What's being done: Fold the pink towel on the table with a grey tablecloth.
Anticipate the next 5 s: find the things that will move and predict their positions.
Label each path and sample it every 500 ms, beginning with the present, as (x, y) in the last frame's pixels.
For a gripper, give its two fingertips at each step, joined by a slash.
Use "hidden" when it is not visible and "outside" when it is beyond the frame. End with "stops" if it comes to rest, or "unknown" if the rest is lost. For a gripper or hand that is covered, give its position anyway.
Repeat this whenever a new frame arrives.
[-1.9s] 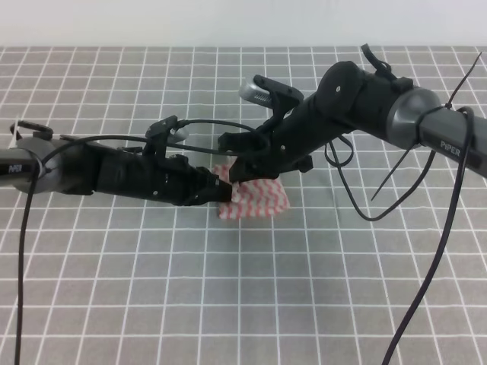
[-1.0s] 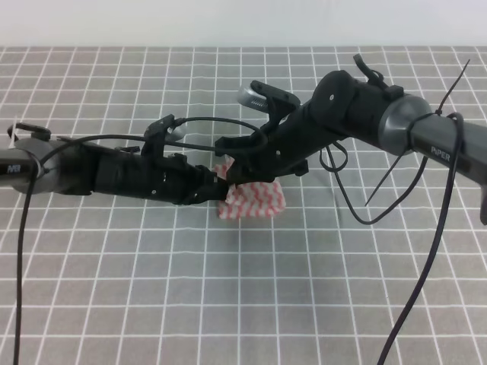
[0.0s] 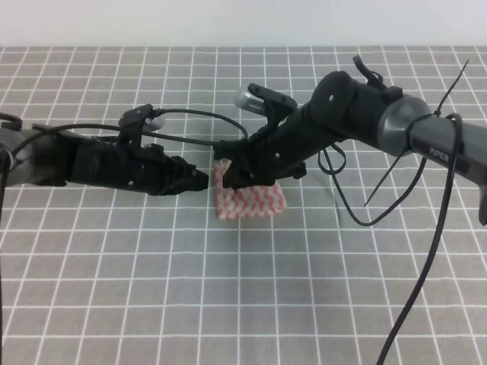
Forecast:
left gripper: (206, 186)/(208, 178) (212, 178)/(213, 170) (218, 170)/(219, 163) (234, 174)/(236, 167) (236, 179)/(237, 172) (233, 175)/(236, 167) (244, 187)/(247, 179) (241, 201)/(246, 194) (233, 208)/(238, 200) (223, 187)/(227, 175) (221, 186)/(226, 174)
right gripper: (227, 188)/(223, 181) (238, 182)/(234, 175) (250, 176)/(246, 170) (261, 191)/(257, 184) (268, 200)/(264, 192) (268, 200)/(264, 192) (267, 193)/(263, 186) (264, 159)/(260, 153) (260, 157)/(257, 150) (258, 158)/(255, 151) (261, 163)/(257, 157)

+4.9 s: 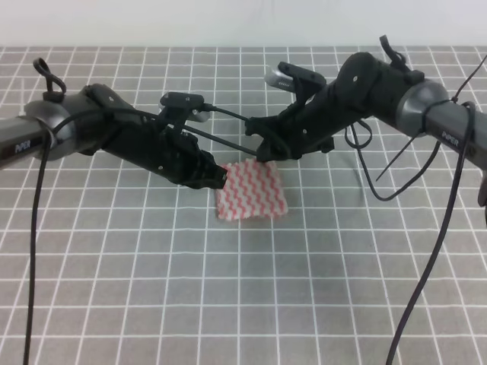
left gripper: (222, 186)/(227, 174) (218, 186)/(223, 174) (223, 196)/(227, 186) (224, 194)/(228, 186) (220, 172)/(224, 164) (211, 149)/(214, 140) (171, 105)/(177, 87) outside outside (23, 294)/(17, 284) (34, 322)/(29, 312)
right gripper: (260, 162)/(256, 155) (263, 170)/(259, 163) (266, 152)/(262, 145) (269, 160)/(265, 153) (265, 190)/(262, 183) (267, 200)/(263, 193) (284, 153)/(279, 145) (315, 126)/(311, 112) (335, 116)/(332, 97) outside outside

